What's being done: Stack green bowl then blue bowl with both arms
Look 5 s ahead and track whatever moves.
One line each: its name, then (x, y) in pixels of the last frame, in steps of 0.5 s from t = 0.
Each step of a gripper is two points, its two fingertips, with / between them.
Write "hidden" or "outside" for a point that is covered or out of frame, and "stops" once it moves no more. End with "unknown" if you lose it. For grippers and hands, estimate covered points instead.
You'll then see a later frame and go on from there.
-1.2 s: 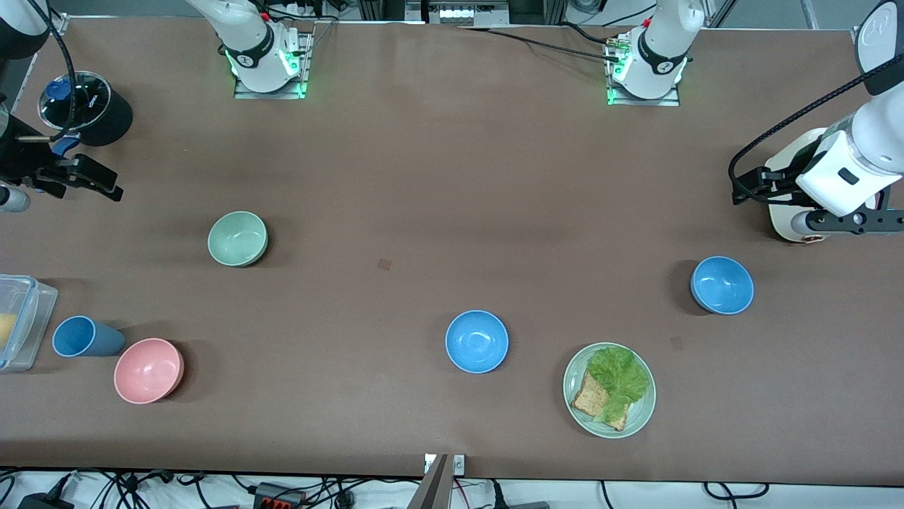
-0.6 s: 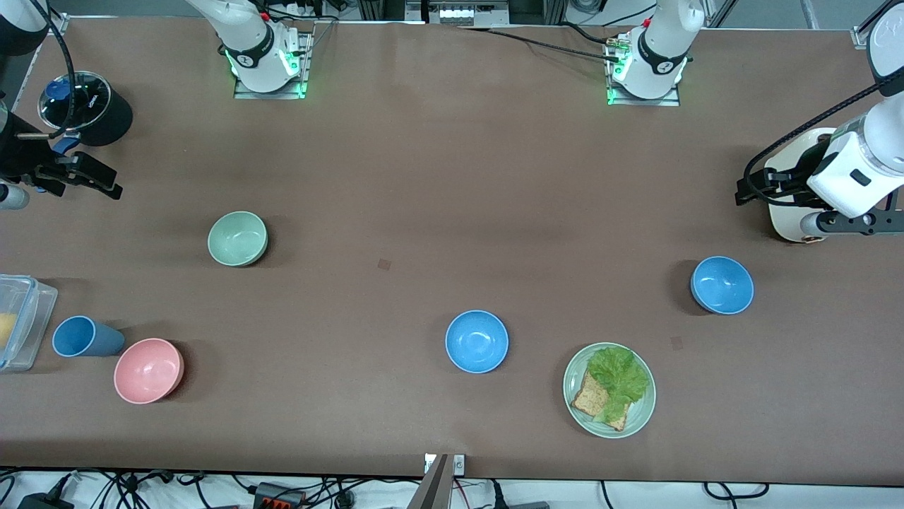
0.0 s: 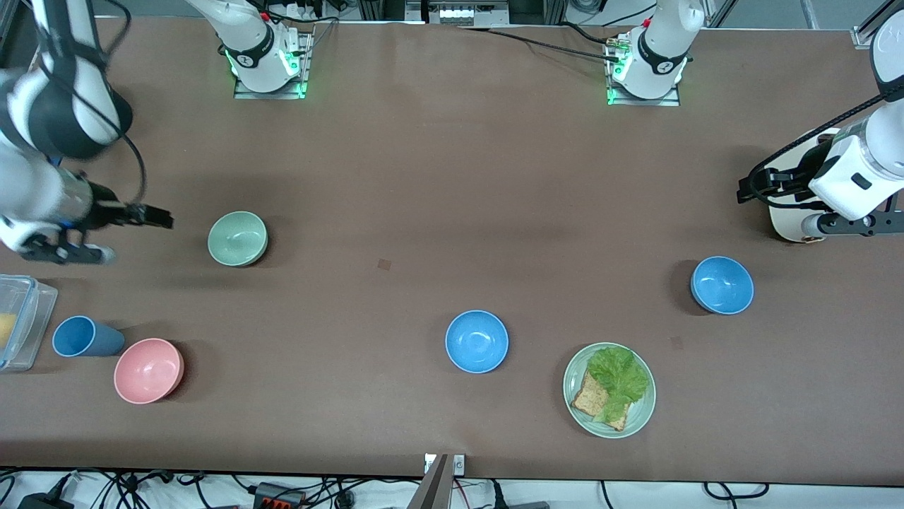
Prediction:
green bowl: (237, 239) (237, 239) (239, 239) (242, 238) (311, 239) (373, 235) (426, 229) (469, 223) stops
blue bowl: (722, 286) (722, 286) (722, 286) (722, 286) (722, 286) (711, 277) (698, 266) (673, 252) (598, 224) (521, 206) (475, 210)
robot's left gripper: (740, 198)/(793, 197) (728, 230)/(777, 228) (736, 280)/(778, 280) (734, 292)/(773, 292) (727, 288)/(762, 289) (728, 287)/(735, 288) (722, 276)/(724, 276) (699, 256)/(701, 256) (617, 219)/(619, 219) (545, 204)/(547, 204) (502, 211)/(504, 211)
robot's right gripper: (125, 221)/(169, 224) (170, 238)/(208, 240) (195, 238)/(226, 241) (218, 233)/(223, 234) (270, 240)/(273, 240) (403, 219)/(405, 219) (440, 219)/(442, 219) (426, 228)/(449, 230) (295, 262)/(341, 266) (164, 269)/(214, 273) (59, 250)/(113, 257)

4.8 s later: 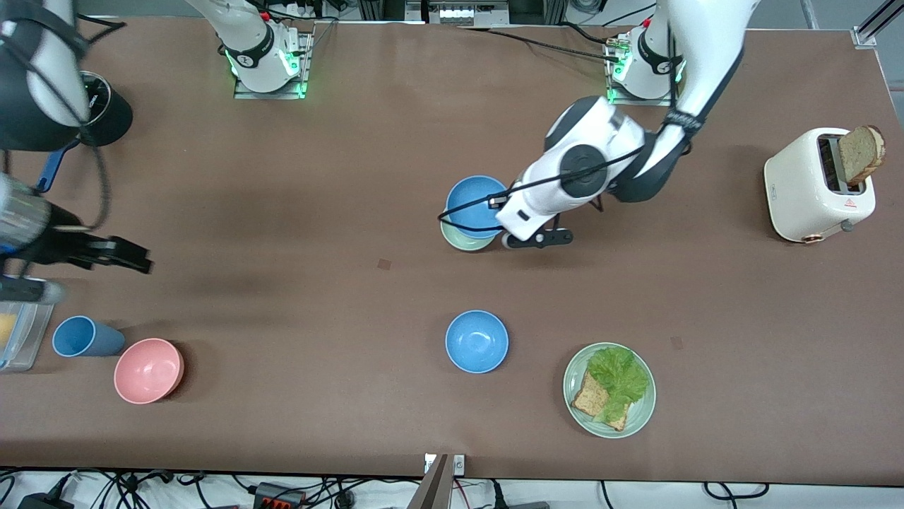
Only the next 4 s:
robot's left gripper: (505, 206)/(507, 206) (500, 216)/(502, 216) (493, 218)/(496, 218) (509, 233)/(525, 229) (587, 256)/(622, 251) (684, 273)/(727, 272) (737, 275)/(789, 275) (799, 217)/(857, 214) (790, 190)/(846, 193)
robot's right gripper: (92, 263)/(145, 267) (26, 237)/(84, 241) (41, 214)/(97, 218) (58, 195)/(112, 197) stops

